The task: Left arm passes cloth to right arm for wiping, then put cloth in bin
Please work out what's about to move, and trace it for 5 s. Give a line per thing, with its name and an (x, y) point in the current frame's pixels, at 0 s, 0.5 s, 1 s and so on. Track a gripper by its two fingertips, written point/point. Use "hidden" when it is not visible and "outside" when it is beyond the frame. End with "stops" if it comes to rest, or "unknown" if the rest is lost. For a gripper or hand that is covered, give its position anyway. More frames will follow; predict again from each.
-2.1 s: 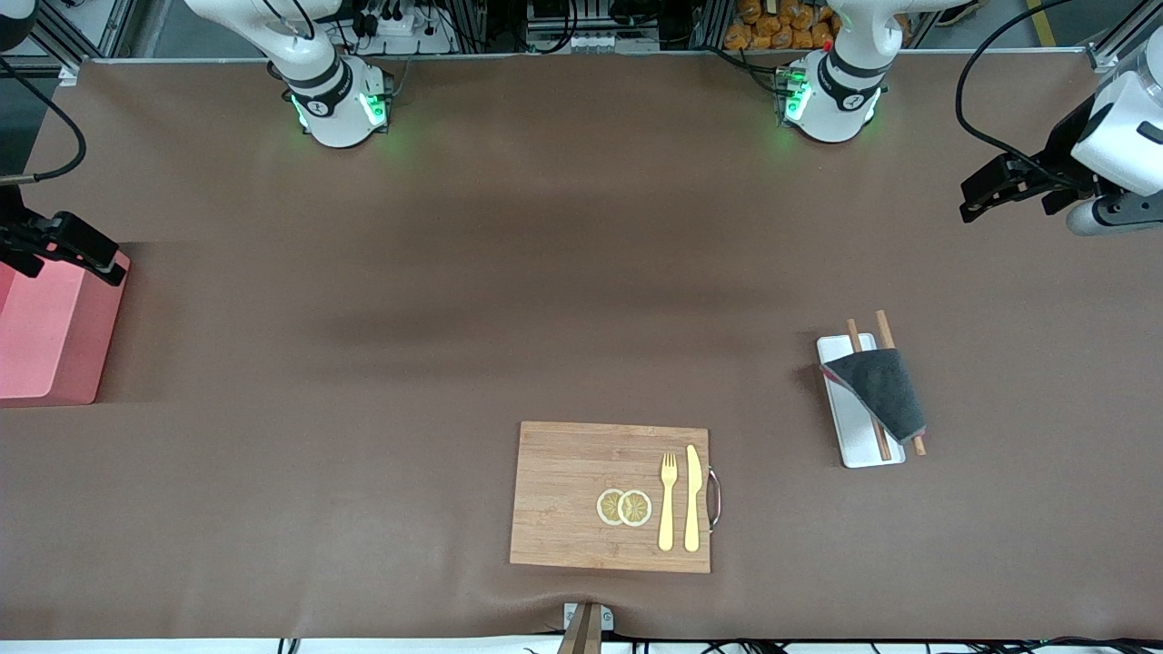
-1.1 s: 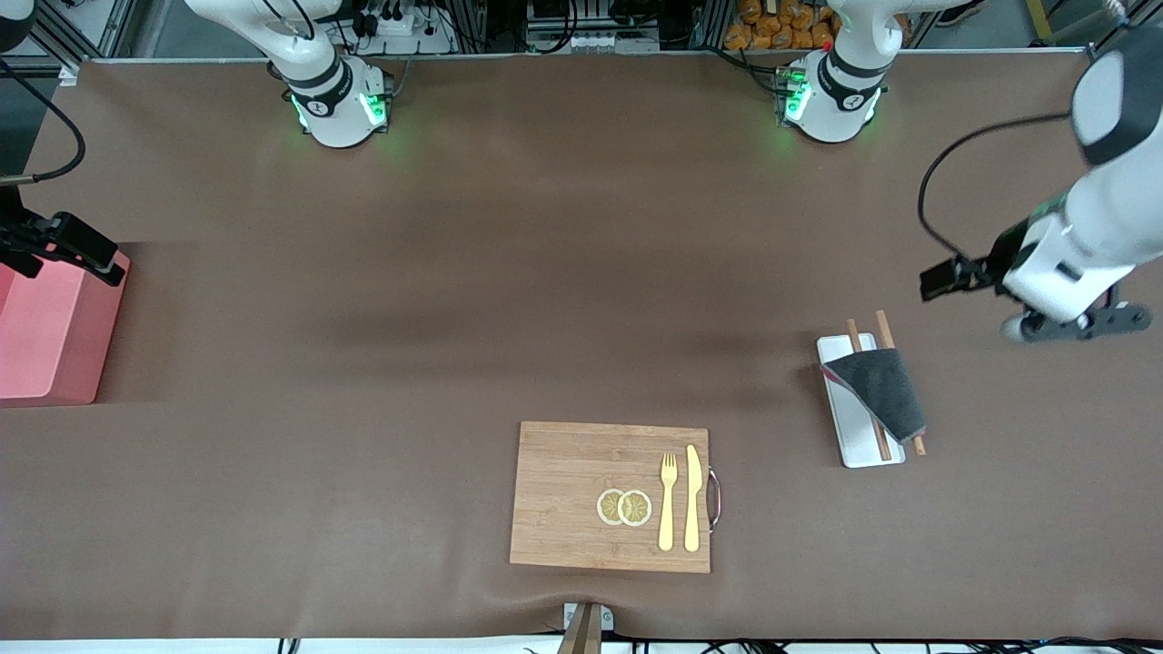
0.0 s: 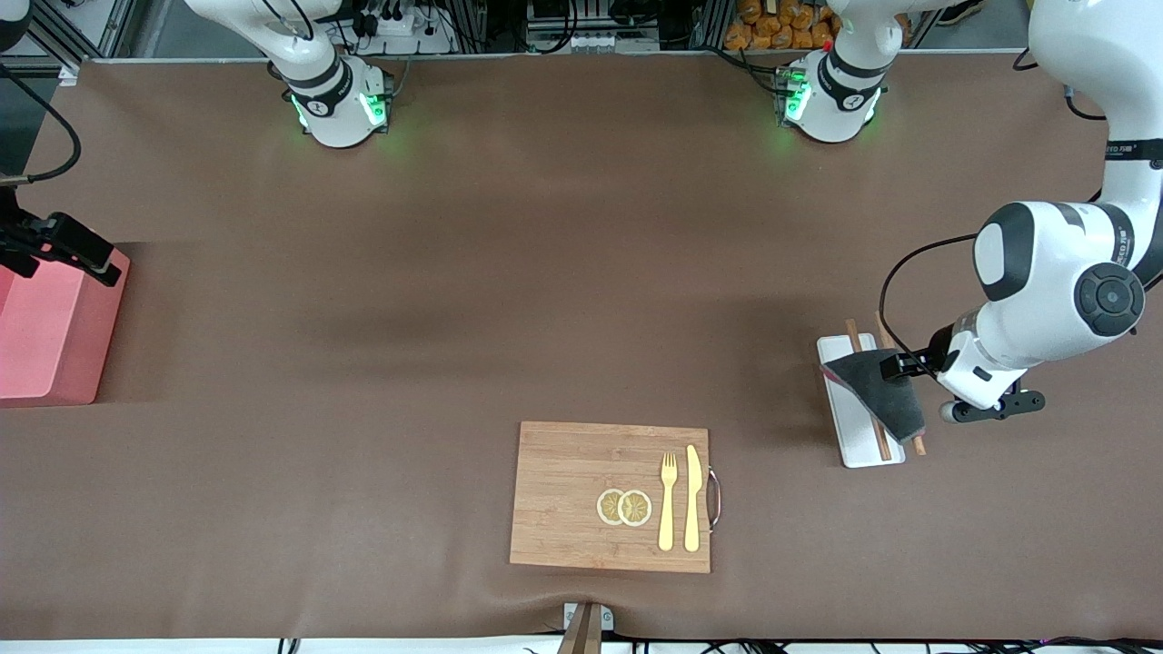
dark grey cloth: (879, 387) (879, 387) (879, 387) (879, 387) (882, 387) (859, 377) (825, 363) (791, 350) (741, 322) (616, 299) (517, 298)
robot's left gripper: (886, 375)/(927, 368) (885, 374)/(919, 368) (886, 374)/(912, 370) (890, 374)/(907, 371) (901, 373)/(903, 373) (901, 373)/(903, 373) (899, 359)/(901, 359) (833, 331)/(834, 330) (730, 293)/(731, 292) (606, 274)/(608, 273) (505, 275)/(506, 273)
robot's right gripper: (38, 272)/(113, 280) (32, 271)/(107, 280) (33, 272)/(108, 281) (33, 271)/(108, 280) (36, 273)/(111, 282) (35, 273)/(109, 283) (36, 274)/(111, 283) (39, 276)/(113, 286) (87, 262)/(146, 287) (227, 249)/(256, 299) (340, 275)/(350, 337)

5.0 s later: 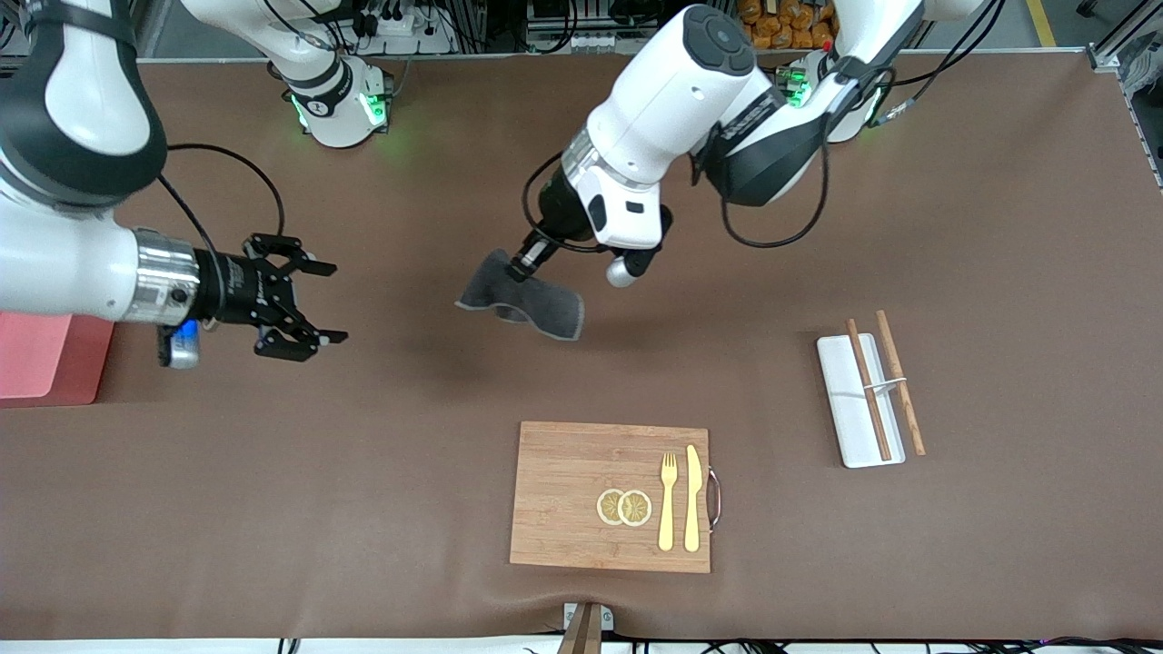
dark grey cloth: (520, 298) (479, 295) (472, 309) (469, 305) (456, 323) (431, 354) (409, 365) (350, 366) (222, 371) (145, 383) (243, 390)
robot's left gripper: (512, 275)/(513, 273) (470, 272)/(471, 271) (449, 290)/(450, 289) (445, 290)/(446, 288) (473, 298)/(494, 265) (640, 288)/(685, 250) (802, 282)/(863, 254) (885, 273)/(953, 250) (950, 263)/(1022, 244) (1008, 253)/(1080, 235) (1016, 243)/(1091, 230)
robot's right gripper: (336, 273)/(346, 335) (392, 270)/(405, 332) (455, 258)/(471, 306) (459, 292)/(460, 295) (446, 308)/(447, 310) (425, 344)/(426, 346) (411, 355)/(413, 357) (344, 357)/(345, 358) (200, 368)/(202, 368) (125, 379)/(128, 378) (204, 392)/(207, 392)

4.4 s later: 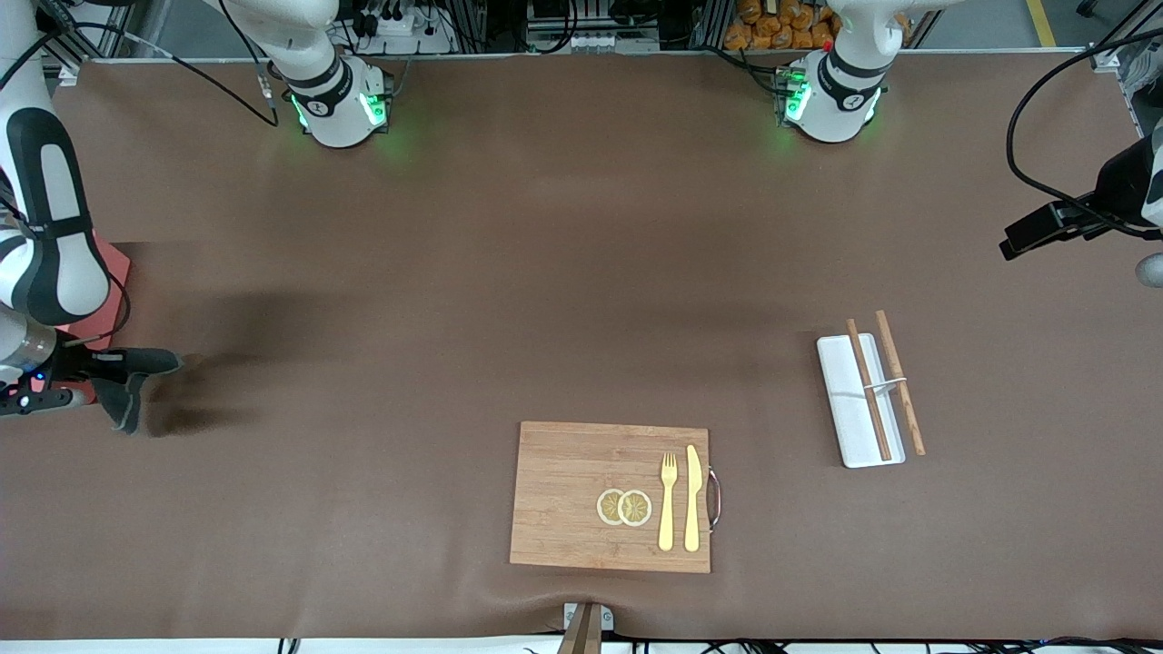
dark grey cloth: (131, 381) (229, 389) (326, 396) (399, 395) (380, 401) (273, 408) (115, 362) (13, 300) (14, 301) (26, 310) (45, 325)
robot's left gripper: (1007, 253)/(1079, 234) (1014, 243)/(1088, 228) (1024, 240)/(1101, 229) (1017, 238)/(1094, 228) (1015, 236)/(1092, 227) (1009, 236)/(1086, 227) (1006, 233)/(1083, 224) stops
robot's right gripper: (118, 378)/(120, 377) (192, 392)/(195, 392) (323, 397)/(325, 397) (416, 388)/(418, 389) (419, 394)/(421, 395) (265, 412)/(267, 412) (91, 360)/(94, 360) outside outside outside/(18, 304) outside/(10, 309)

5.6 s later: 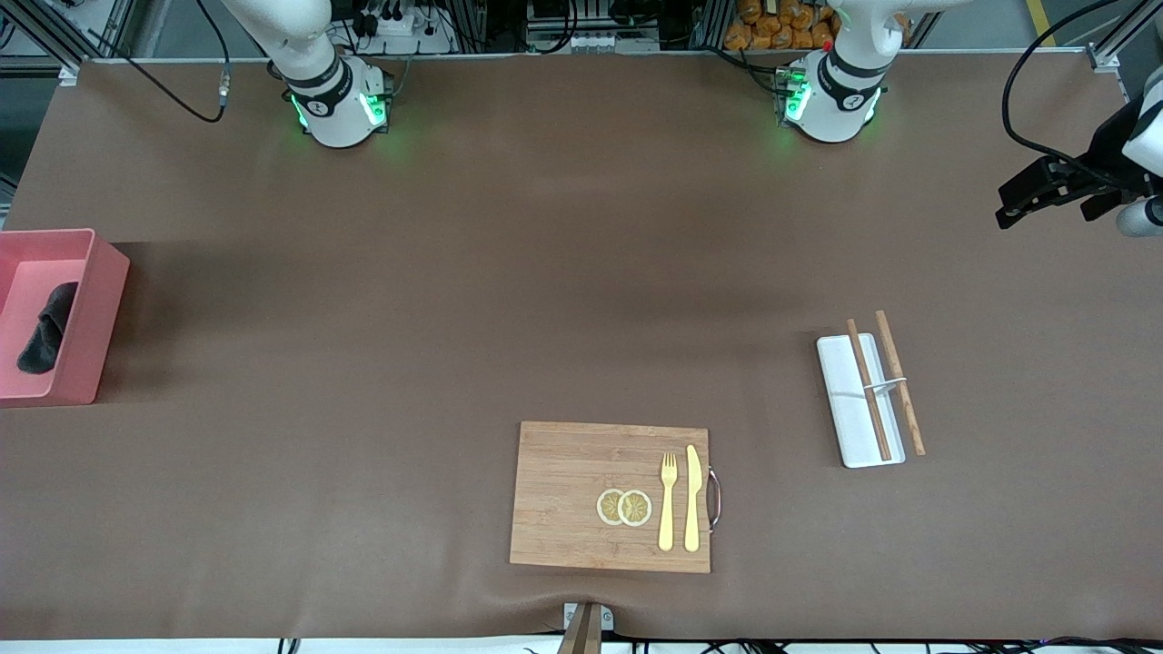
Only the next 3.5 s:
robot's right gripper: outside outside/(50, 318) (76, 320)/(140, 323) (128, 260)/(194, 268) (111, 259)/(175, 270) (46, 241)/(117, 254) (61, 259)/(131, 271) unknown

